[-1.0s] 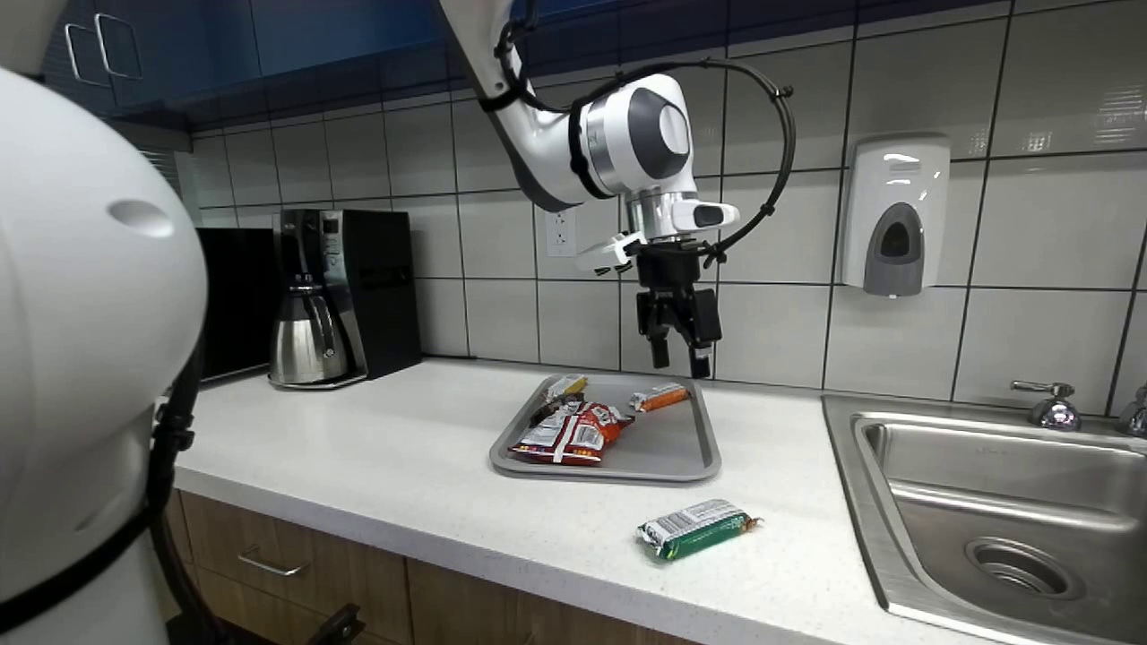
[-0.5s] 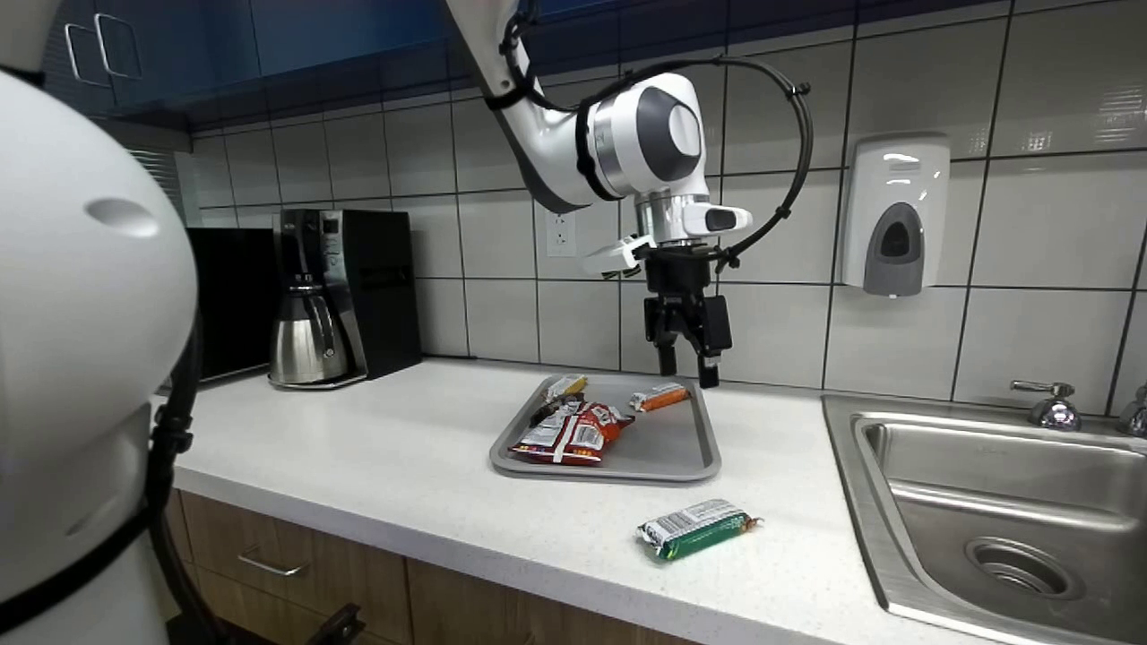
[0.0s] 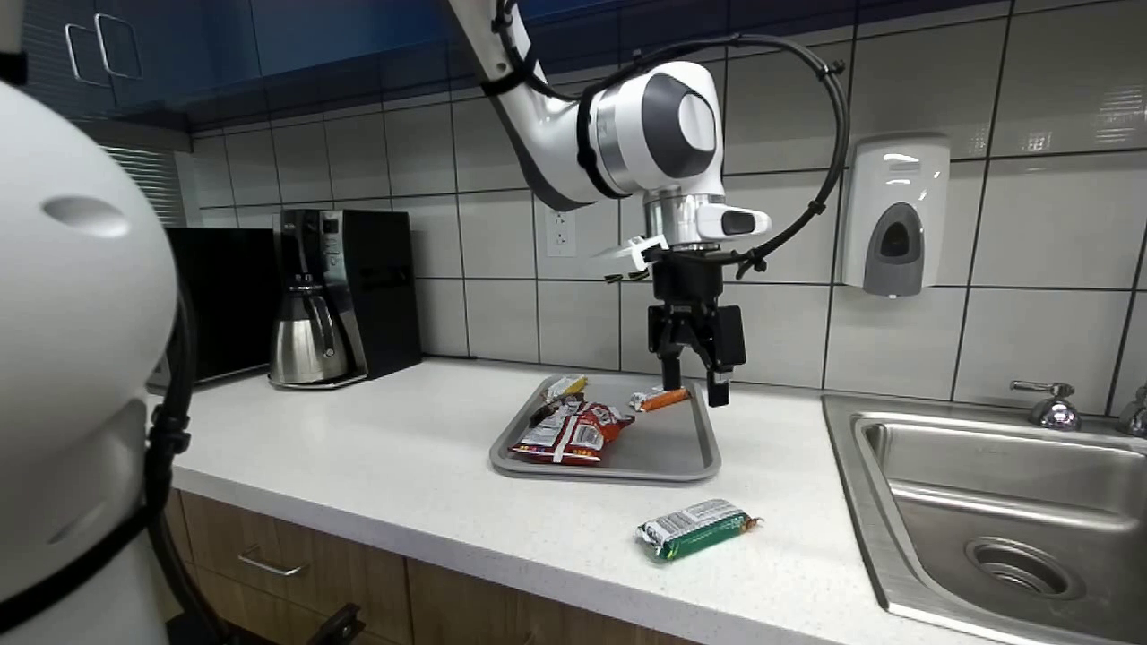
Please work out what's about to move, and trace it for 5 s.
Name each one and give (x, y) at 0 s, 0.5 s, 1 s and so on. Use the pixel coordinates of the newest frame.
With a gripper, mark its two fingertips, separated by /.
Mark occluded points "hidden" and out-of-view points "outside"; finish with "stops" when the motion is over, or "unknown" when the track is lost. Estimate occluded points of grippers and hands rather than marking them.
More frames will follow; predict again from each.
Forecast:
green wrapped snack bar: (697, 529) (697, 529) (697, 529) (697, 529) (697, 529) (697, 528) (694, 527) (691, 525) (692, 503) (693, 470) (690, 450)
gripper: (720, 405)/(673, 392) (719, 433)/(665, 416) (737, 464)/(676, 443) (751, 486)/(685, 462) (740, 504)/(674, 477) (732, 519)/(668, 491) (724, 533)/(661, 504) (714, 539)/(673, 519) (708, 533)/(680, 519) (710, 481)/(684, 468) (702, 445)/(677, 434)

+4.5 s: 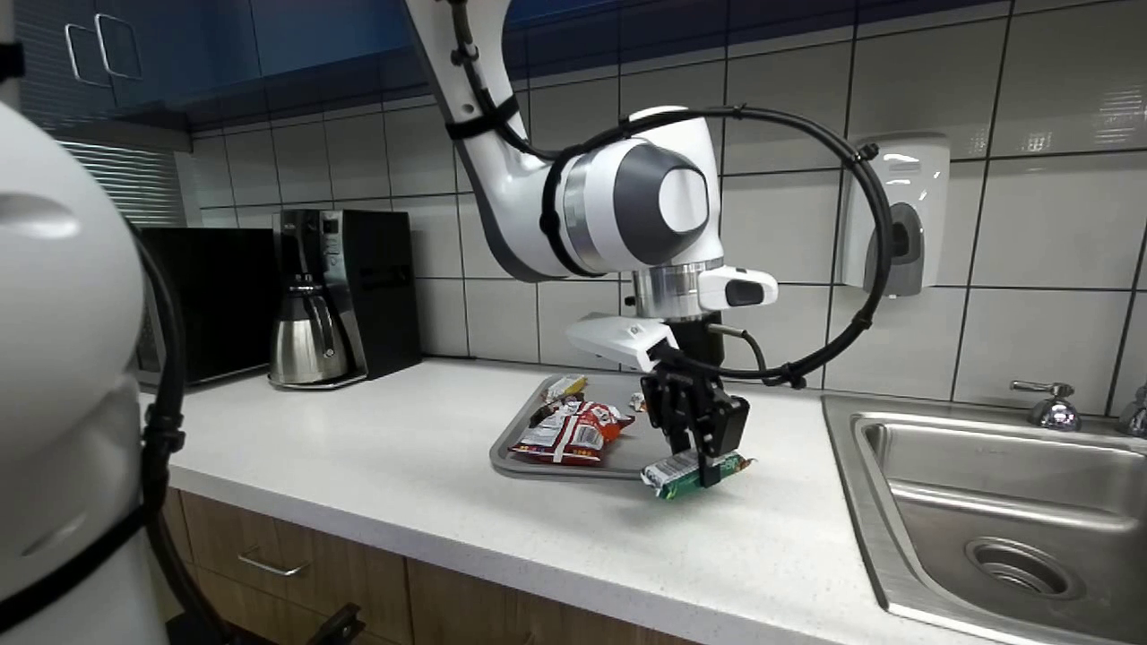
green wrapped snack bar: (694, 471) (691, 451) (688, 431) (681, 431) (675, 444) stops
gripper: (710, 485)/(684, 472) (703, 447)/(678, 436) (701, 427)/(676, 420) (698, 439)/(673, 433) (689, 452)/(665, 446) (695, 450)/(668, 444) (710, 439)/(656, 429) (715, 418)/(660, 407) (724, 390)/(666, 376) (713, 384)/(650, 368) (694, 385)/(628, 368)

